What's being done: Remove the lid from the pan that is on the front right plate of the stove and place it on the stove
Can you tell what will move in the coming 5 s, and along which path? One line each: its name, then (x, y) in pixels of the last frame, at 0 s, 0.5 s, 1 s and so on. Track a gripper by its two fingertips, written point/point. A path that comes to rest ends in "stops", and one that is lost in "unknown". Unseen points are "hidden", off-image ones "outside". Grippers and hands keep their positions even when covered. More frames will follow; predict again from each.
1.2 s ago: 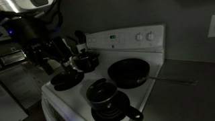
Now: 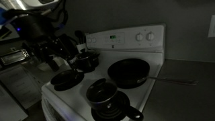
glass lid with black knob: (101, 91) (101, 91) (101, 91) (101, 91) (101, 91) (101, 91) (101, 91) (101, 91) (101, 91) (98, 88) (95, 82)
black robot gripper: (56, 71)/(76, 70) (61, 70)/(80, 69) (71, 73)/(89, 74) (80, 78)/(96, 82) (86, 81)/(101, 88) (91, 84)/(106, 92) (95, 83)/(109, 91) (96, 83)/(108, 90) (98, 83)/(103, 87) (96, 81)/(99, 84) (92, 76)/(95, 78)

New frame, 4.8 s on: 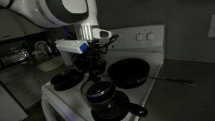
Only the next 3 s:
glass lid with black knob: (96, 86) (93, 76) (85, 72) (86, 79) (87, 82) (87, 85) (88, 88)
black robot gripper: (94, 80)/(97, 82) (90, 71)/(93, 72) (83, 68)/(86, 69) (84, 75)/(86, 76) (84, 78)/(87, 80) (85, 81)/(88, 83) (86, 84)/(88, 85)

